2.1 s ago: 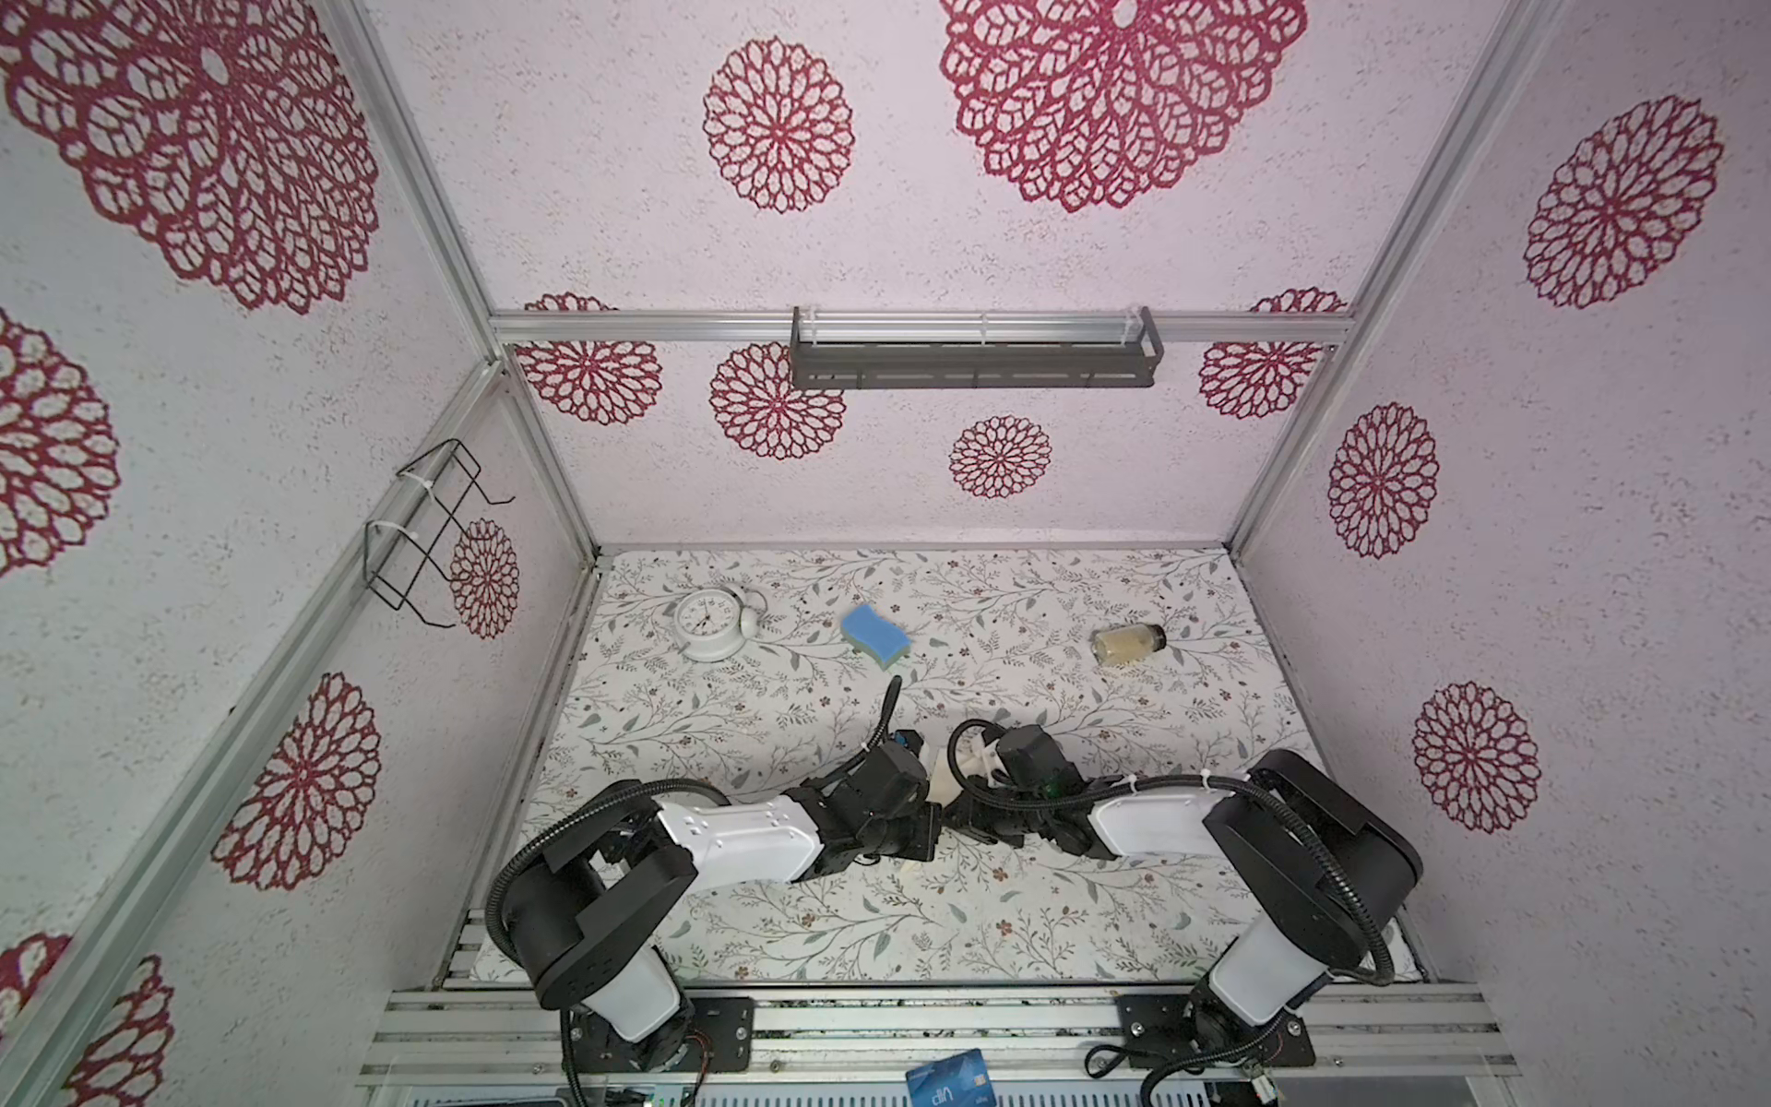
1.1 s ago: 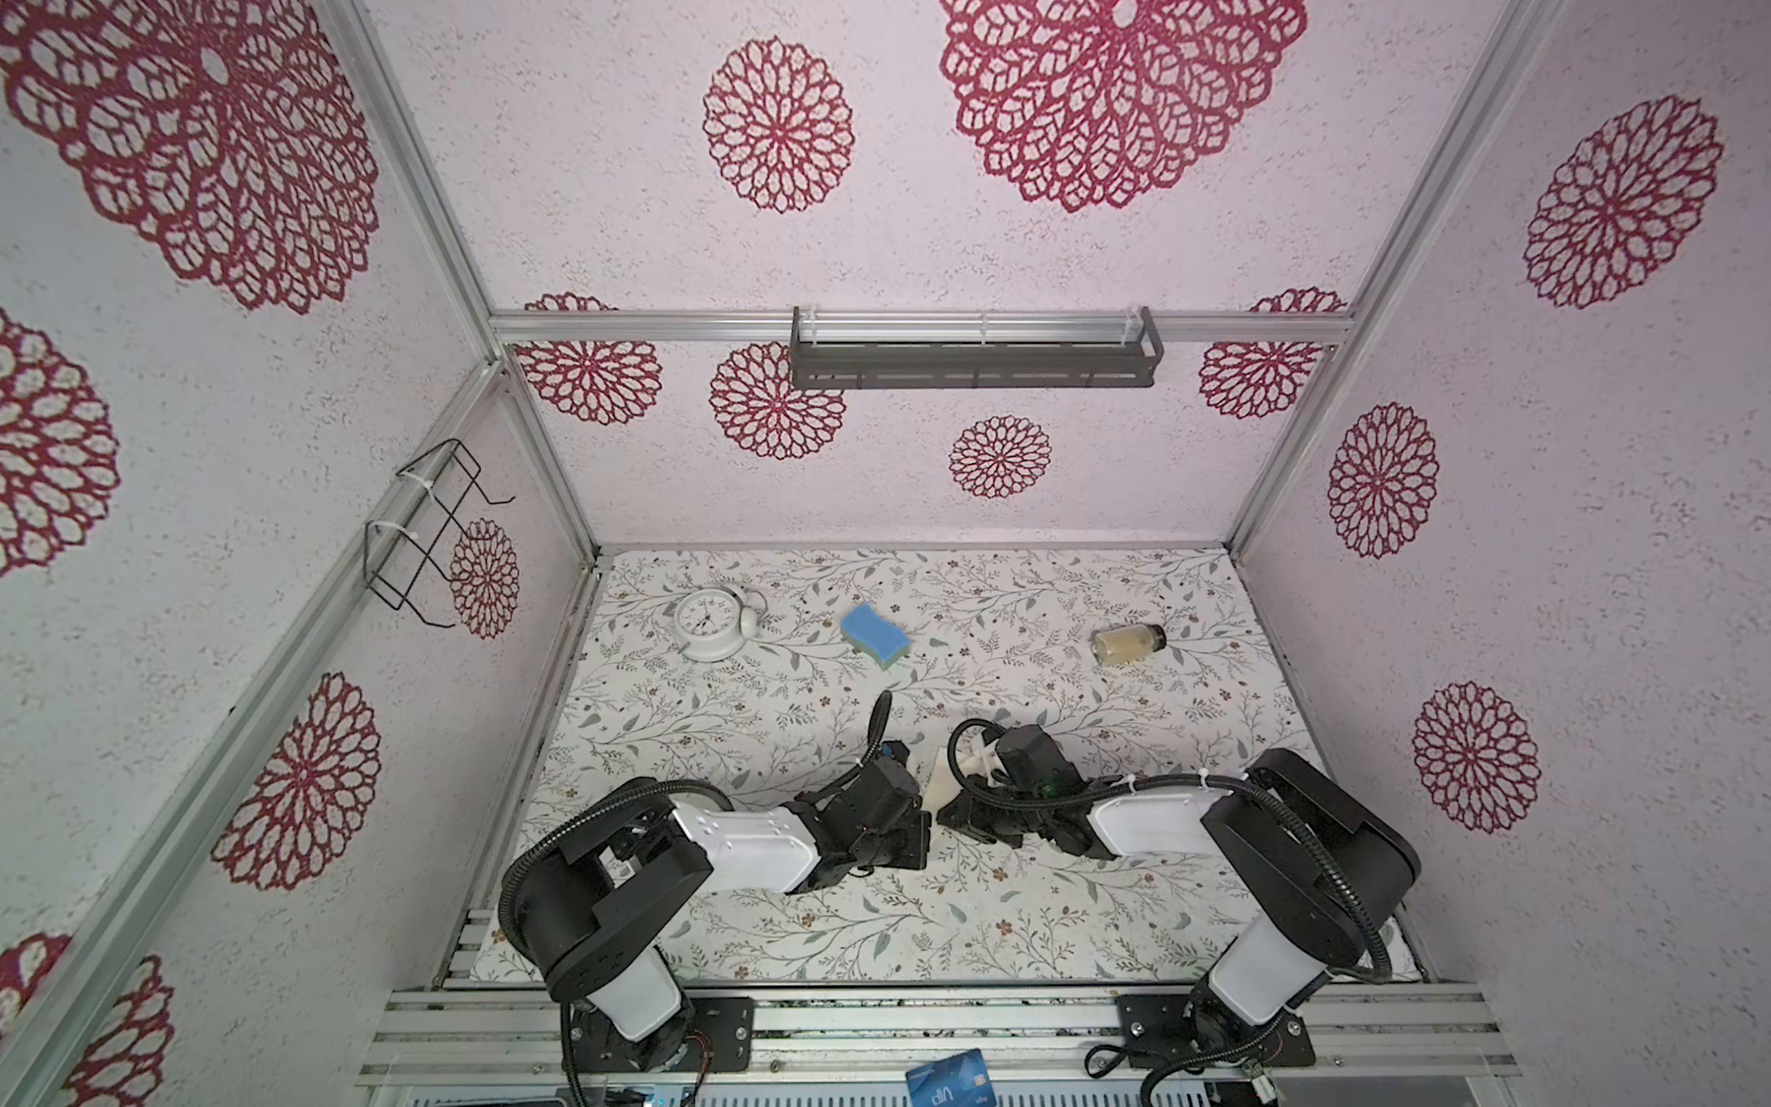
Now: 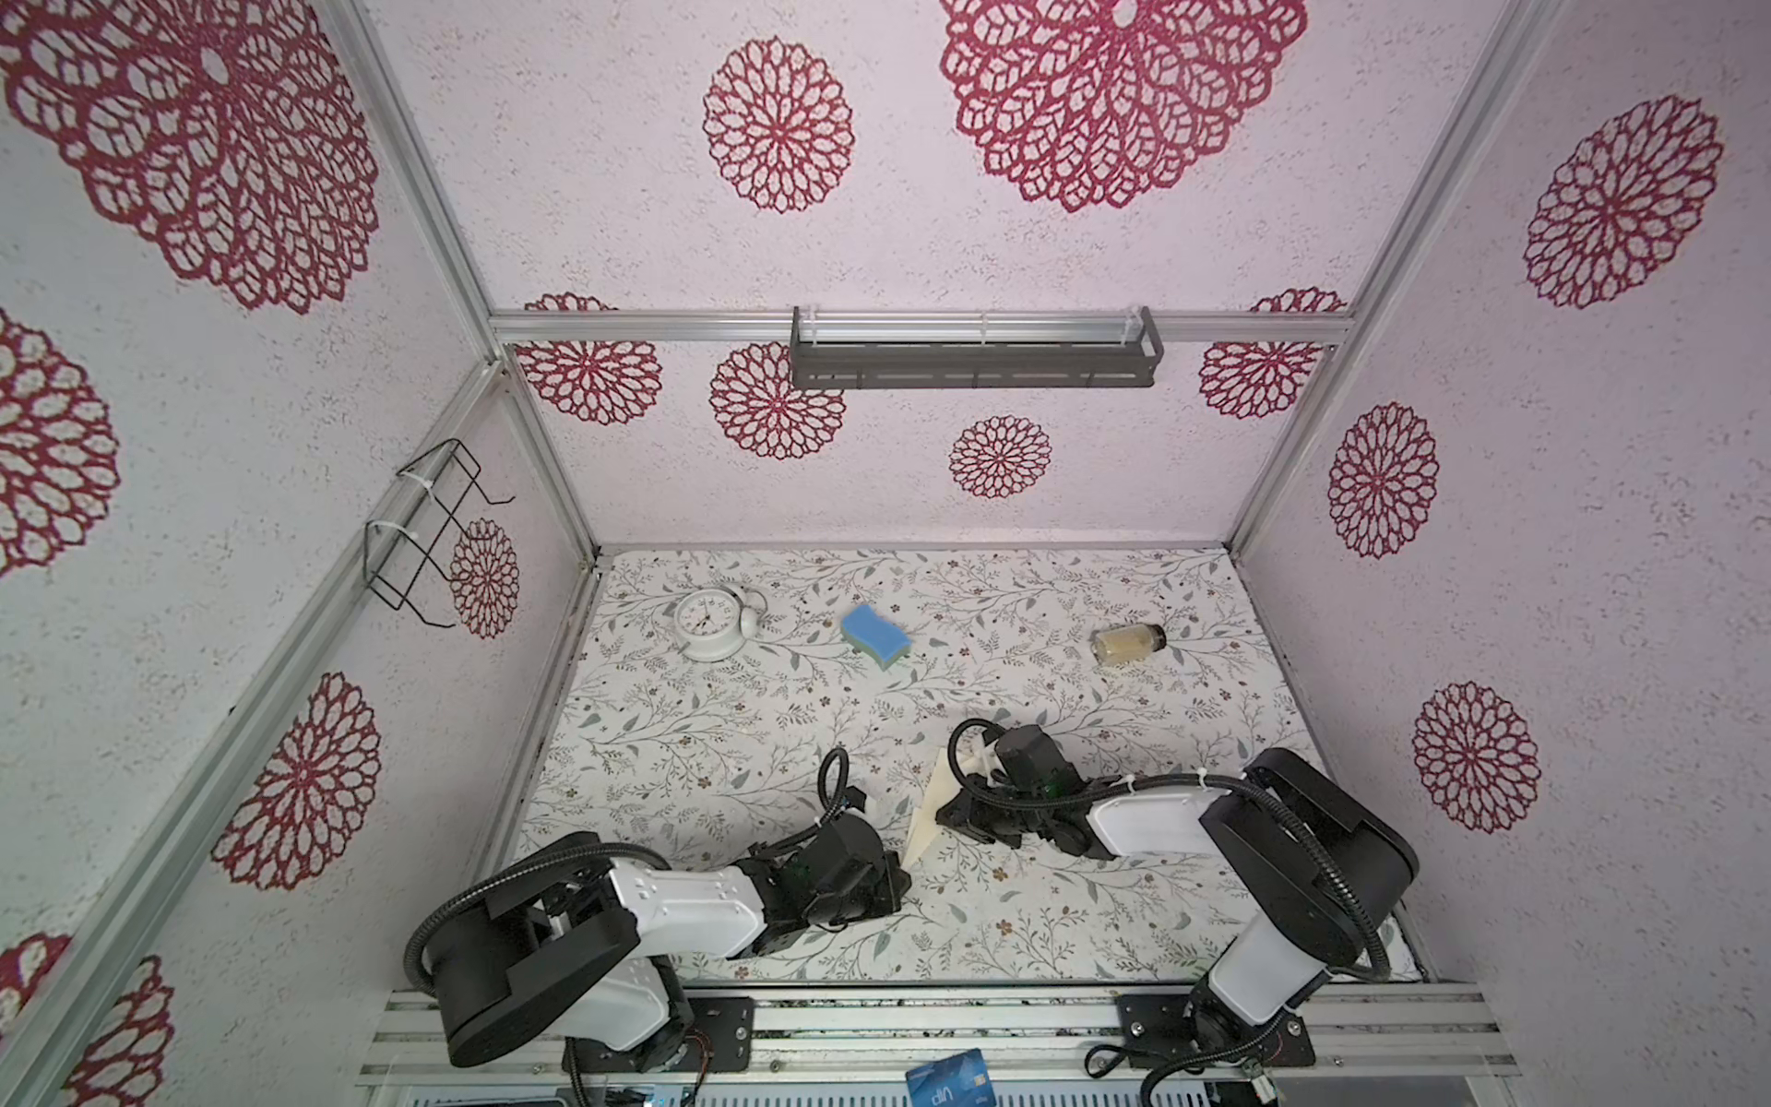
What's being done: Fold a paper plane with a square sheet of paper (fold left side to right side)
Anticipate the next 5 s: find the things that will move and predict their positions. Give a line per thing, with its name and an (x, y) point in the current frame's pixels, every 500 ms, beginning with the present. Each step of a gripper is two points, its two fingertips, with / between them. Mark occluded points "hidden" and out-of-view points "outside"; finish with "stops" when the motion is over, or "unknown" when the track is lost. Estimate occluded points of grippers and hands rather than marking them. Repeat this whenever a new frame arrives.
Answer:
left gripper: (905, 886)/(905, 875) (913, 855)/(913, 844) (935, 830)/(935, 819) (944, 825)/(941, 814) (924, 841)/(921, 830) (919, 852)/(916, 841) (910, 867)/(906, 856) (902, 880)/(896, 869) (877, 880)/(872, 869) (935, 830)/(933, 819) (933, 829)/(930, 818)

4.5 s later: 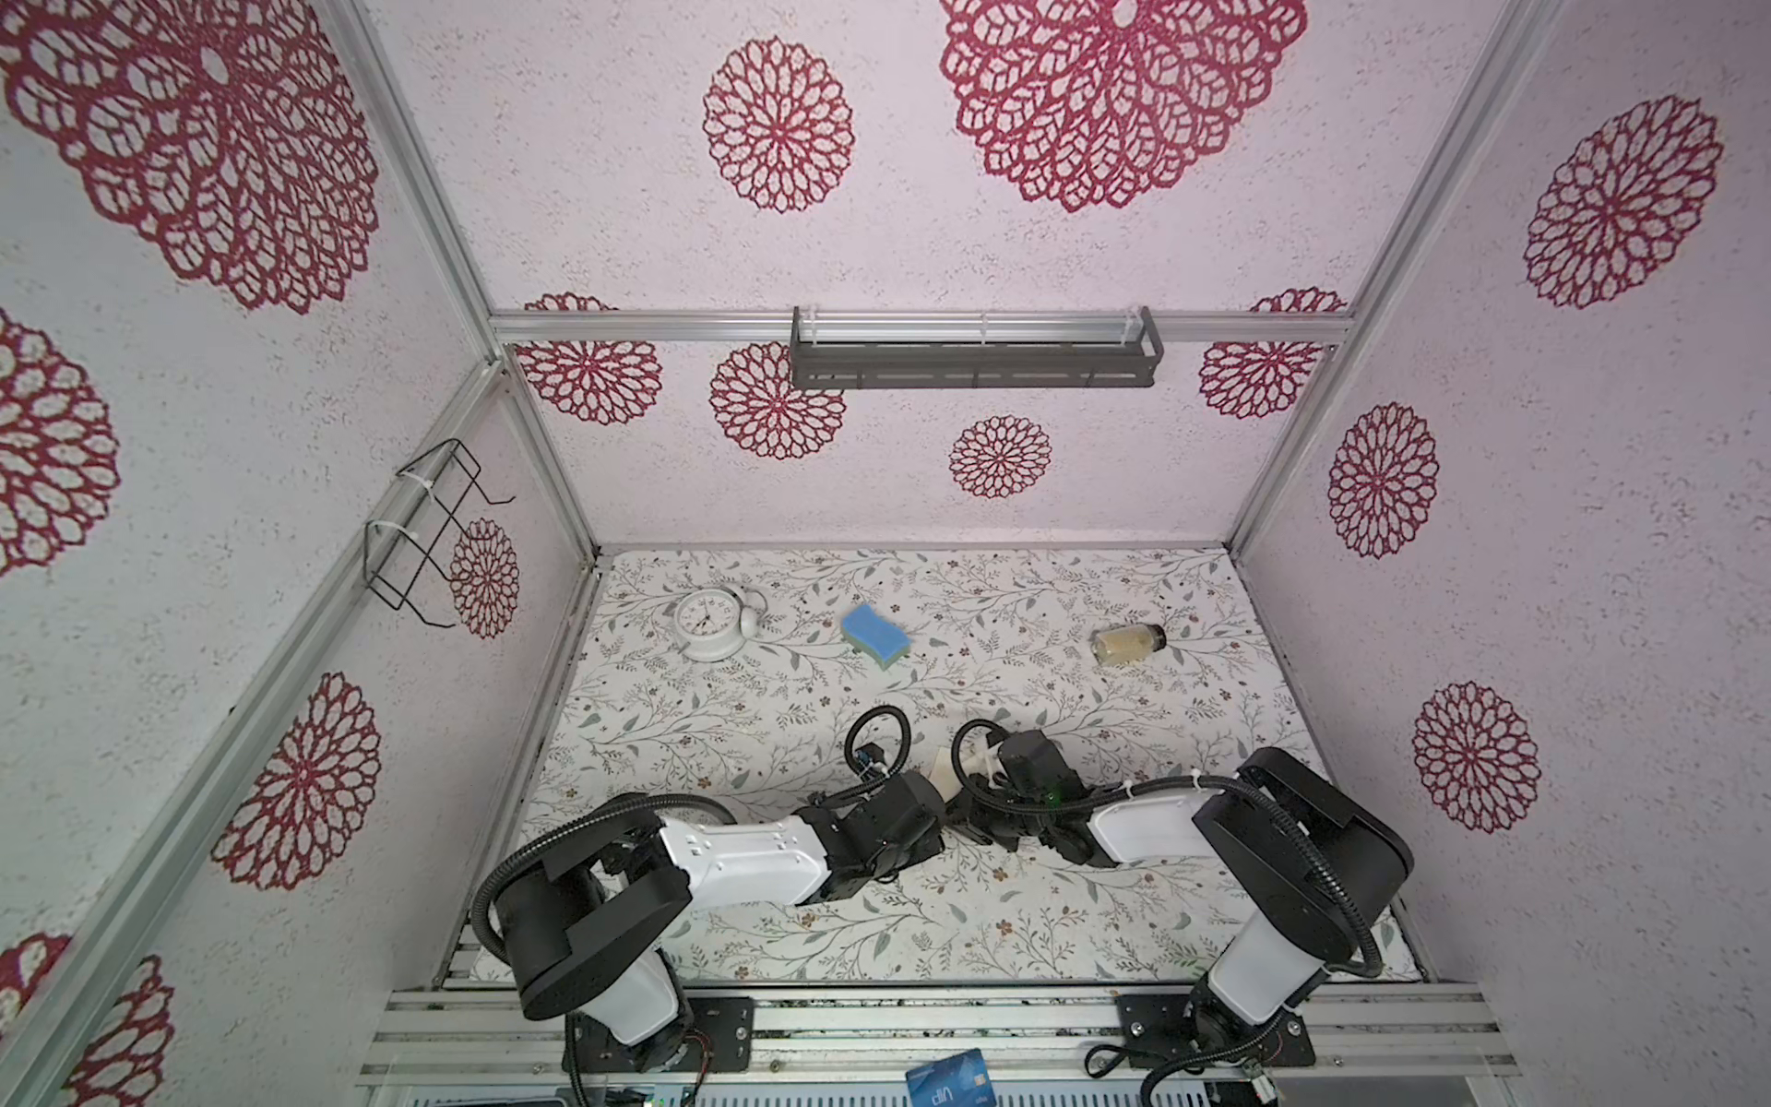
right gripper: (941, 819)/(944, 811) (940, 820)/(942, 811) (938, 822)/(941, 811) (949, 814)/(952, 805) (980, 805)/(982, 797) (957, 811)/(960, 803) (945, 824)/(948, 813) (941, 814)/(944, 804) (944, 816)/(946, 808) (988, 811)/(991, 800) (985, 805)/(988, 797)

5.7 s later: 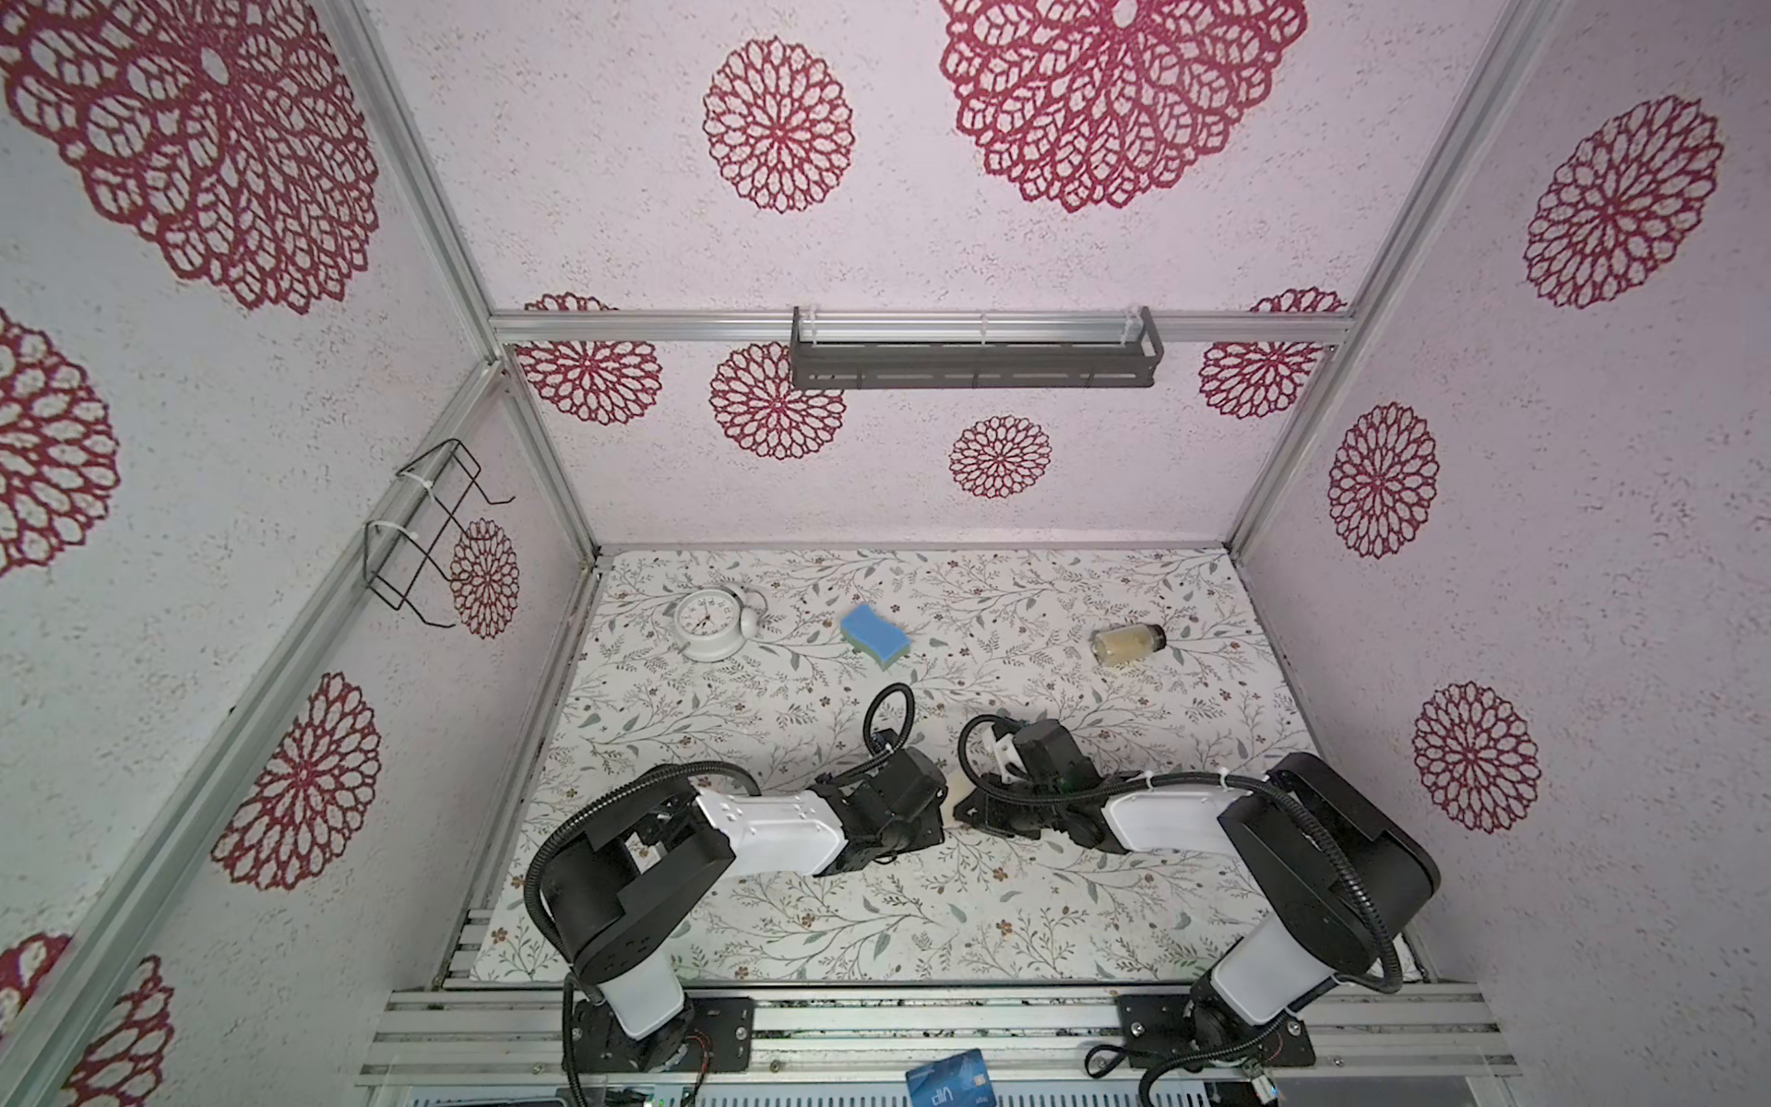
left gripper: (938, 827)/(935, 816) (931, 832)/(928, 820) (930, 833)/(927, 822) (902, 822)/(904, 811) (887, 823)/(891, 811) (905, 835)/(908, 824) (923, 826)/(924, 814) (933, 809)/(931, 793) (944, 796)/(939, 779) (950, 787)/(948, 772) (947, 779)/(951, 767)
right gripper: (952, 814)/(955, 805) (979, 812)/(982, 801) (1020, 811)/(1023, 800) (1009, 825)/(1012, 813) (979, 819)/(981, 809) (972, 799)/(975, 790) (987, 806)/(989, 798) (976, 808)/(979, 799) (971, 804)/(974, 793) (972, 803)/(976, 790) (982, 811)/(986, 801)

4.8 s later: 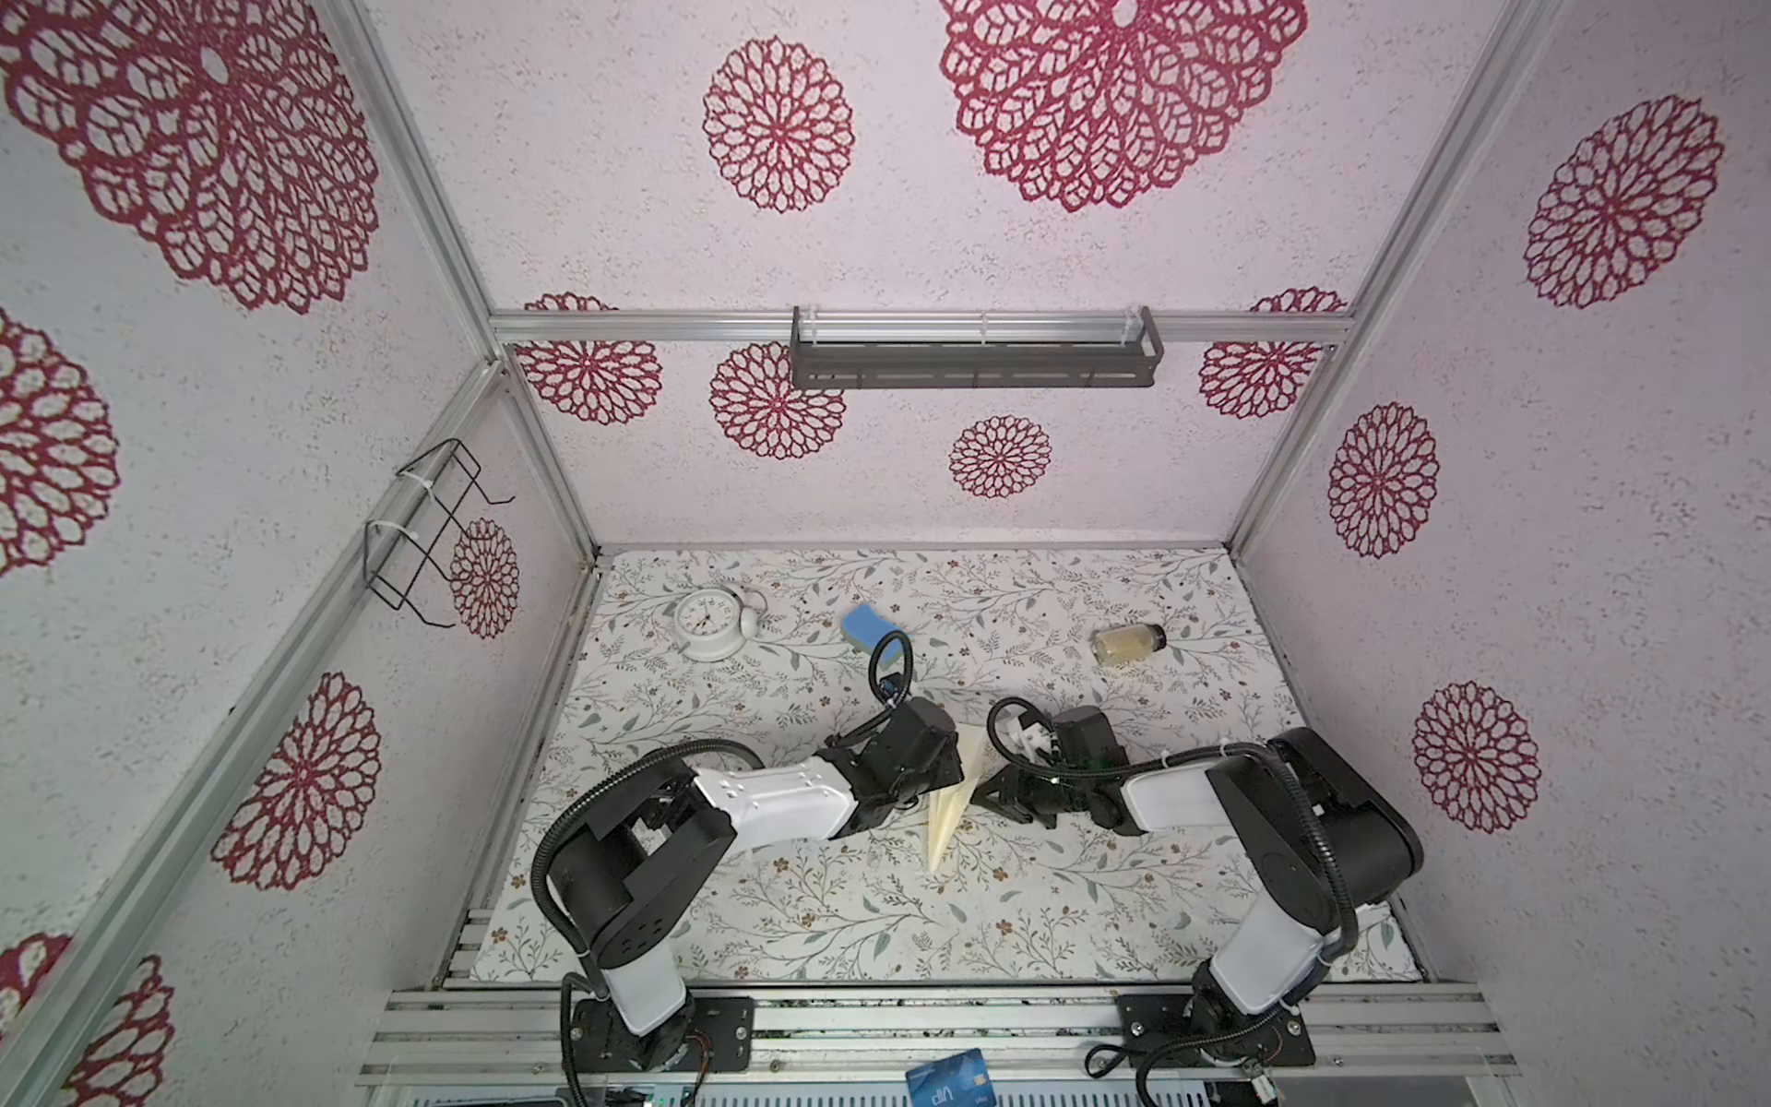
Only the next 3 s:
cream paper sheet: (955, 786) (916, 783) stops
left gripper: (955, 780)/(955, 767) (935, 778)/(946, 767) (926, 792)/(939, 783) (926, 795)/(940, 787) (934, 777)/(945, 769) (875, 689)/(838, 673) (745, 708)/(663, 721)
right gripper: (969, 803)/(974, 792) (1002, 825)/(1005, 816) (1000, 830)/(1003, 820) (998, 831)/(1001, 821) (1001, 821)/(1004, 811) (1071, 728)/(1079, 686) (1122, 723)/(1208, 732)

